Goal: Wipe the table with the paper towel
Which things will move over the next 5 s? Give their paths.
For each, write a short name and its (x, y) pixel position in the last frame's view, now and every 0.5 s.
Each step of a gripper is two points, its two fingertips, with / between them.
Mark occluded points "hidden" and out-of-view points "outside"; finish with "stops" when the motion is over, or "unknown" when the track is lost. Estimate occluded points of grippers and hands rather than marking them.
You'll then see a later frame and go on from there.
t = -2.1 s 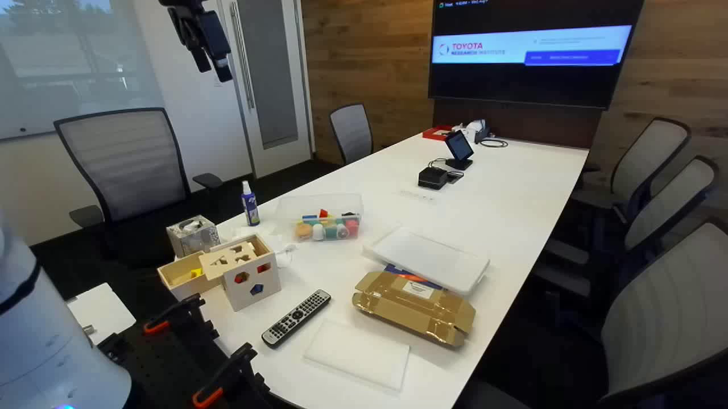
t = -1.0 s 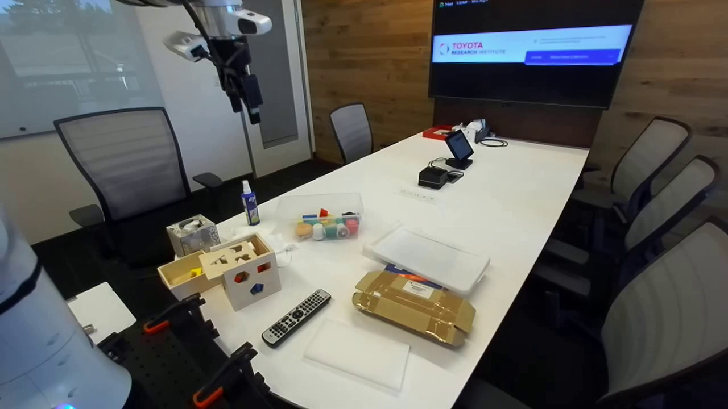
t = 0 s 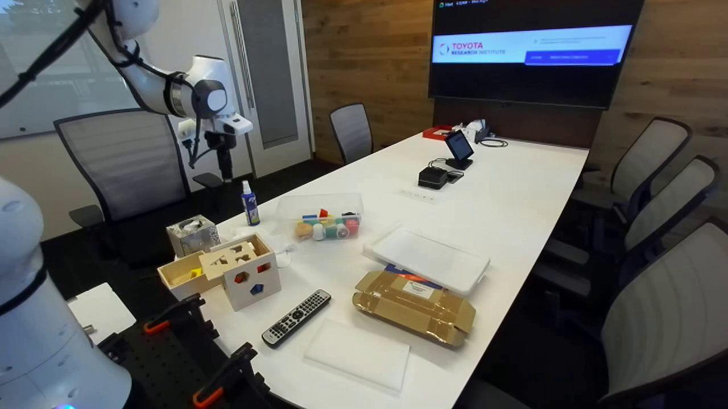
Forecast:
white paper towel: (260, 240) (260, 240) (260, 240) (260, 240) (260, 240) (261, 240) (262, 241) (264, 232) (270, 211) (285, 201) (308, 221)
gripper: (230, 186)/(226, 173) (235, 211)/(239, 198) (239, 224)/(244, 211) (238, 238)/(242, 224) (245, 245)/(248, 232) (252, 247)/(254, 238) (259, 241)/(259, 238) (264, 228)/(264, 227) (268, 201)/(268, 200) (284, 182)/(284, 182) (302, 210)/(302, 210)

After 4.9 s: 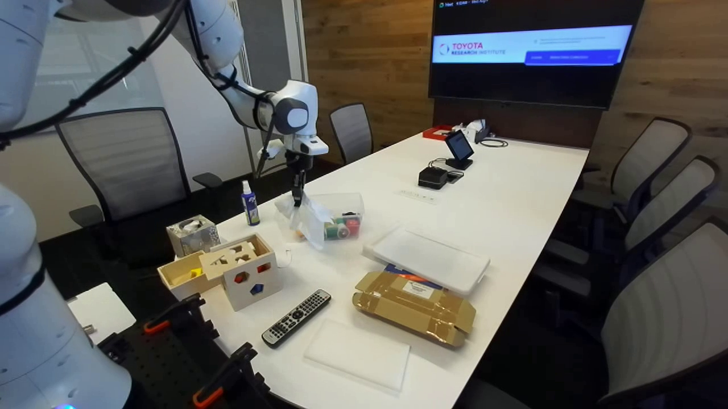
white paper towel: (304, 217) (330, 245) (341, 264) (349, 255) (346, 253) (340, 259) (334, 267) (339, 275) (347, 262) (335, 253) (318, 261)
gripper: (298, 205)/(298, 205) (326, 239)/(326, 238) (337, 258)/(337, 257) (345, 247)/(344, 246) (337, 244)/(336, 243) (335, 249)/(335, 248) (328, 256)/(328, 255) (334, 265)/(335, 264) (341, 252)/(341, 251) (325, 241)/(325, 240) (305, 253)/(306, 252)

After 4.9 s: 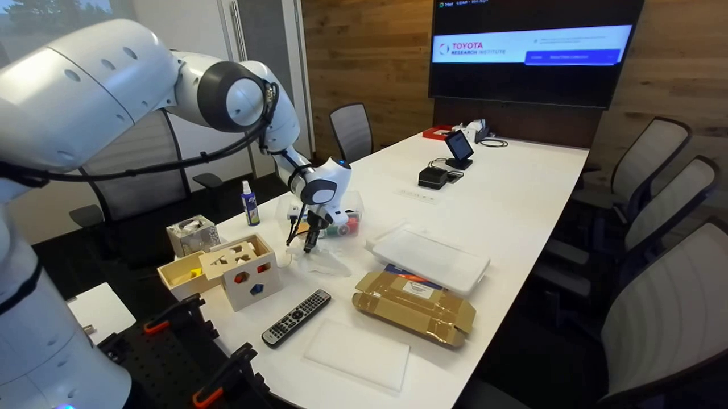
white paper towel: (318, 260) (311, 270) (313, 278) (319, 280) (331, 277) (342, 266) (343, 254) (333, 253) (320, 262) (318, 271) (329, 275)
gripper: (307, 251)/(307, 251) (302, 263)/(302, 262) (305, 272)/(305, 271) (310, 275)/(310, 274) (324, 272)/(325, 271) (337, 259)/(338, 258) (337, 245)/(337, 244) (324, 245)/(324, 244) (311, 255)/(311, 254) (305, 265)/(306, 264) (323, 270)/(324, 269)

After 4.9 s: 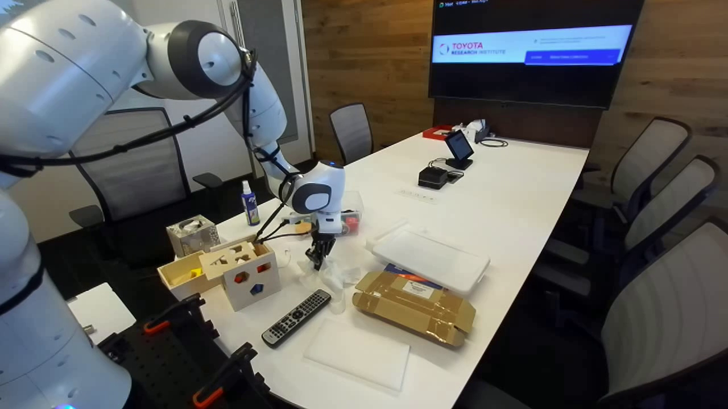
white paper towel: (326, 277) (335, 270) (343, 262) (346, 257) (337, 254) (323, 236) (307, 210) (293, 201) (270, 205) (251, 211) (248, 216)
gripper: (318, 269)/(319, 268) (332, 268)/(332, 268) (343, 257)/(344, 256) (340, 251)/(340, 250) (331, 252)/(332, 251) (314, 232)/(314, 232) (296, 201)/(296, 201) (282, 193)/(282, 193) (257, 203)/(256, 203) (239, 208)/(238, 207) (244, 216)/(243, 215)

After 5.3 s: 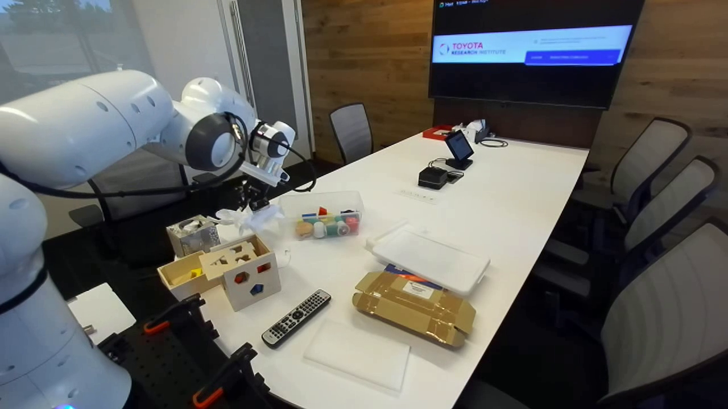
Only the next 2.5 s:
white paper towel: (249, 220) (247, 223) (245, 225) (251, 233) (253, 237) (255, 237)
gripper: (242, 219)/(241, 218) (239, 222)/(238, 222) (237, 226)/(236, 225) (245, 228)/(237, 226) (260, 220)/(238, 213) (279, 189)/(256, 182)

